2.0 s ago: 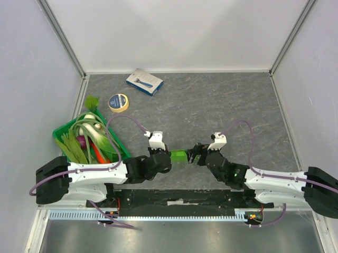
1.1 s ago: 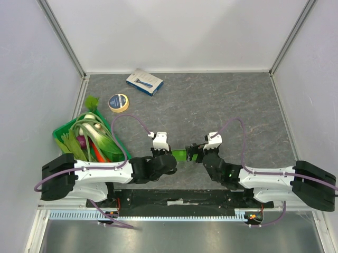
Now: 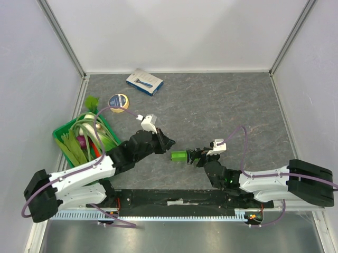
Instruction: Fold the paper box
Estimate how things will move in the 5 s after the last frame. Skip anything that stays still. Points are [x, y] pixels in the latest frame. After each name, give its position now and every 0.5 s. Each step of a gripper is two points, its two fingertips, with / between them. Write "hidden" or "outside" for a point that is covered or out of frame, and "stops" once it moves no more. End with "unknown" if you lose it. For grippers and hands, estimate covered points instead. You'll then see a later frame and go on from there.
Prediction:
robot's left gripper: [173, 141]/[174, 141] [178, 146]/[178, 146] [176, 151]/[176, 151] [176, 151]/[176, 151] [177, 151]/[177, 151] [177, 152]/[177, 152] [177, 152]/[177, 152] [177, 152]/[177, 152] [177, 152]/[177, 152] [177, 152]/[177, 152] [174, 152]/[175, 152]
robot's right gripper: [187, 149]/[203, 147] [187, 149]/[203, 148] [187, 149]/[203, 149] [197, 143]/[213, 143] [197, 148]/[212, 147] [197, 149]/[212, 148] [195, 144]/[211, 143] [195, 145]/[210, 143] [187, 150]/[202, 145] [188, 150]/[204, 146] [192, 141]/[207, 138]

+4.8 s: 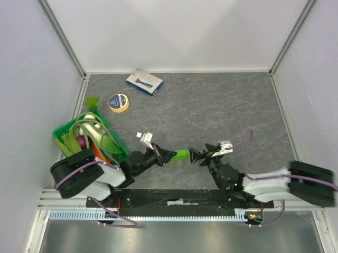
green paper box: [178, 155] [178, 155] [178, 155] [178, 155] [178, 155] [178, 155] [178, 154] [178, 150] [175, 138] stops
robot's left gripper: [176, 152]/[176, 152] [169, 151]/[176, 153] [160, 153]/[167, 153] [161, 158]/[168, 157] [162, 157]/[168, 156] [162, 155]/[168, 154] [165, 153]/[167, 152] [165, 152]/[167, 152] [165, 139]/[168, 139] [158, 139]/[164, 139] [147, 136]/[154, 137]
robot's right gripper: [189, 147]/[204, 144] [190, 145]/[204, 141] [195, 144]/[203, 141] [193, 152]/[197, 151] [189, 154]/[192, 153] [189, 152]/[192, 151] [189, 151]/[191, 150] [189, 150]/[191, 150] [185, 128]/[188, 127] [188, 143]/[195, 141] [173, 146]/[183, 135]

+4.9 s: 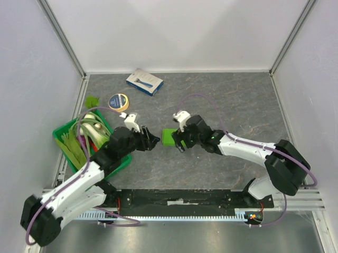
green paper box: [175, 137] [175, 137] [177, 130] [184, 106] [181, 101] [180, 100] [177, 98] [174, 96] stops
robot's left gripper: [151, 138]/[159, 138] [133, 140]/[141, 142] [134, 141]/[140, 144] [140, 140]/[147, 143] [146, 137]/[153, 140] [144, 137]/[151, 141] [143, 138]/[150, 141] [144, 137]/[151, 140] [143, 136]/[150, 140] stops
robot's right gripper: [176, 145]/[187, 135] [173, 147]/[177, 135] [176, 138]/[178, 130] [196, 109]/[202, 104] [187, 110]/[199, 108] [185, 101]/[194, 105] [181, 96]/[186, 98] [177, 84]/[182, 86] [176, 94]/[187, 87] [172, 114]/[175, 103] [174, 111]/[176, 103]

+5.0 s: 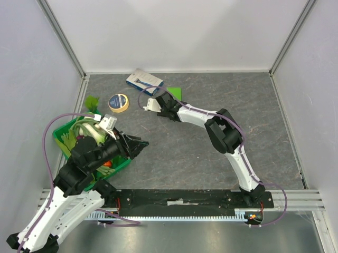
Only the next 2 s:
green paper box: [174, 98] [175, 90] [175, 86] [175, 84] [175, 83]
robot's right gripper: [174, 111]/[176, 103] [175, 100]/[176, 94] [176, 94]/[177, 88] [179, 97]/[183, 88] [206, 108]/[224, 101]

